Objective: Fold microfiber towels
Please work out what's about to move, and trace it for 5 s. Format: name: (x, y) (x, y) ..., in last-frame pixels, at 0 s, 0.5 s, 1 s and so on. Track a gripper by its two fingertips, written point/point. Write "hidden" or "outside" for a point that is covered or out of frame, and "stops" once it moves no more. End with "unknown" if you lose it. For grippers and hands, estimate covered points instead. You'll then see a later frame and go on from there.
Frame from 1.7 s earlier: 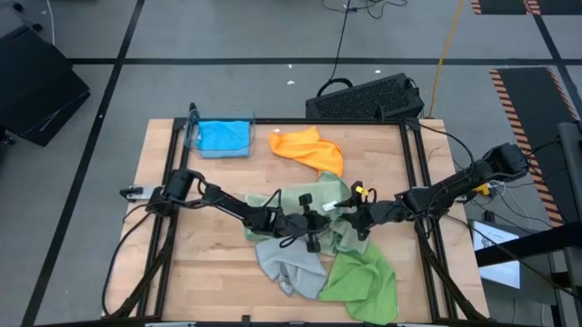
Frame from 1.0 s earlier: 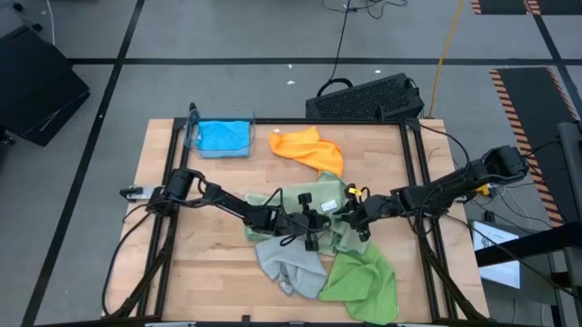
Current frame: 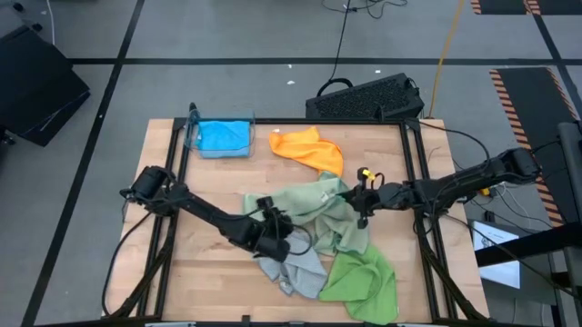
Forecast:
pale green towel with white tag: (291, 206) (290, 207) (289, 208) (289, 207) (293, 204) (301, 213) (307, 244) (305, 189) (307, 240) (307, 232) (303, 216)
robot's left gripper: (285, 210)/(288, 219) (252, 226)/(253, 235) (250, 230)/(251, 242) (251, 225)/(251, 231) (251, 224)/(251, 224) (253, 201)/(253, 202) (262, 228)/(262, 228) (267, 189)/(267, 189) (261, 232)/(261, 232) (287, 214)/(287, 214) (289, 181)/(289, 181)
robot's right gripper: (336, 195)/(336, 195) (337, 189)/(337, 189) (337, 189)/(337, 189) (337, 189)/(337, 189) (338, 189)/(338, 189) (344, 184)/(344, 183) (351, 214)/(351, 213) (344, 189)/(345, 188) (350, 223)/(350, 223) (327, 220)/(327, 219) (318, 192)/(318, 192)

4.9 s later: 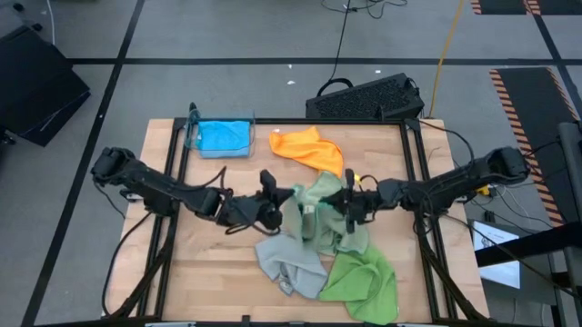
robot's left gripper: (295, 192)/(295, 192) (261, 184)/(261, 184) (263, 225)/(263, 225) (276, 231)/(276, 231) (280, 226)/(280, 226) (281, 220)/(281, 220) (281, 219)/(281, 220) (281, 218)/(281, 218) (272, 219)/(273, 233) (267, 222)/(269, 238) (272, 215)/(273, 224)
robot's right gripper: (319, 201)/(319, 201) (321, 181)/(321, 181) (323, 224)/(323, 223) (347, 223)/(346, 213) (316, 226)/(318, 210) (280, 234)/(286, 216) (280, 224)/(283, 217) (282, 221)/(282, 221) (293, 235)/(293, 235) stops

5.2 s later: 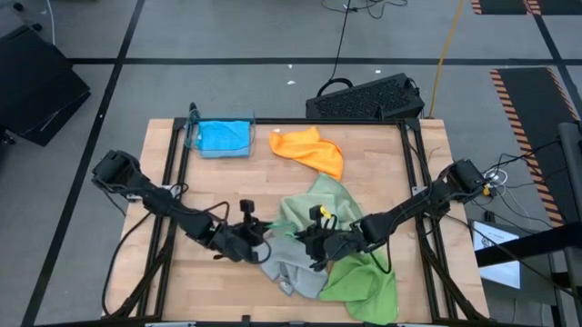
pale green towel with white tag: (303, 221) (285, 199) (281, 198) (292, 220) (290, 188) (294, 204) (298, 219) stops
robot's left gripper: (273, 224)/(273, 225) (246, 186)/(246, 186) (247, 211)/(247, 212) (266, 253)/(266, 253) (251, 144)/(251, 144) (268, 198)/(268, 198) (280, 227)/(280, 227) (279, 225)/(279, 225) (286, 206)/(286, 206) (290, 200)/(290, 201) (287, 201)/(289, 203)
robot's right gripper: (293, 233)/(293, 233) (286, 188)/(286, 188) (296, 197)/(296, 197) (308, 241)/(307, 241) (298, 136)/(298, 136) (296, 189)/(296, 188) (309, 221)/(309, 221) (303, 217)/(303, 217) (309, 211)/(309, 211) (311, 204)/(311, 204) (313, 197)/(315, 191)

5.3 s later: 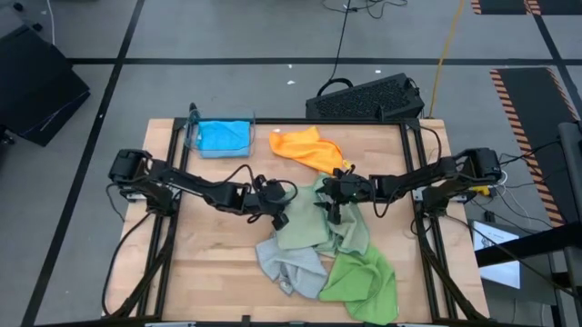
robot's left gripper: (285, 196)/(289, 202) (285, 190)/(288, 197) (289, 209)/(292, 217) (292, 215)/(294, 223) (290, 238)/(293, 255) (288, 235)/(291, 247) (289, 239)/(290, 240) (289, 239)/(289, 239) (290, 231)/(293, 244) (289, 236)/(290, 238) (284, 221)/(284, 222)
robot's right gripper: (314, 202)/(316, 191) (318, 194)/(320, 180) (308, 209)/(308, 201) (311, 211)/(311, 202) (328, 240)/(325, 224) (321, 248)/(319, 231) (316, 245)/(314, 228) (315, 236)/(314, 227) (314, 231)/(314, 230) (310, 232)/(310, 232) (310, 216)/(310, 215)

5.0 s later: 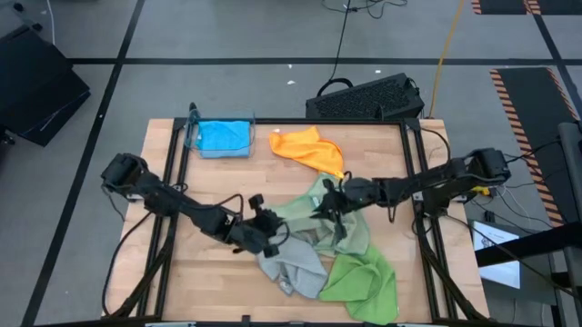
pale green towel with white tag: (293, 213) (293, 213) (291, 211) (291, 211) (291, 210) (291, 210) (291, 209) (286, 202) (277, 190) (268, 174) (257, 150)
robot's left gripper: (284, 221)/(284, 222) (279, 209)/(279, 210) (269, 201)/(272, 207) (276, 199)/(281, 207) (272, 199)/(275, 205) (274, 208)/(276, 216) (270, 213)/(273, 231) (273, 212)/(276, 223) (270, 199)/(270, 200) (248, 153)/(248, 154) (223, 112)/(223, 113)
robot's right gripper: (310, 216)/(310, 215) (306, 203)/(306, 203) (305, 200)/(305, 192) (300, 211)/(299, 207) (304, 208)/(304, 208) (306, 201)/(306, 199) (314, 203)/(314, 201) stops

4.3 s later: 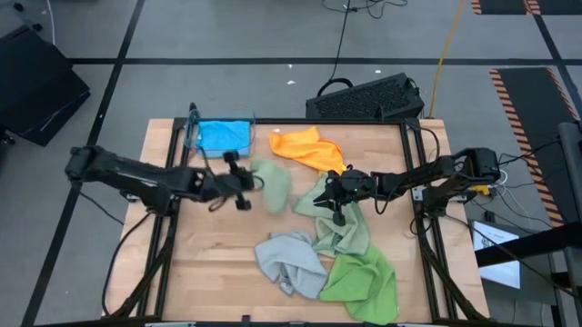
pale green towel with white tag: (272, 183) (261, 160) (250, 136) (239, 112) (238, 116) (237, 121) (234, 130) (231, 136) (229, 136) (226, 138) (224, 139)
robot's left gripper: (259, 172)/(259, 173) (233, 124)/(233, 126) (221, 106)/(222, 107) (230, 105)/(230, 106) (224, 125)/(224, 126) (217, 122)/(218, 124) (216, 138)/(216, 140) (209, 132)/(213, 144) (203, 131)/(210, 140) (220, 140)/(220, 140) (215, 147)/(215, 148)

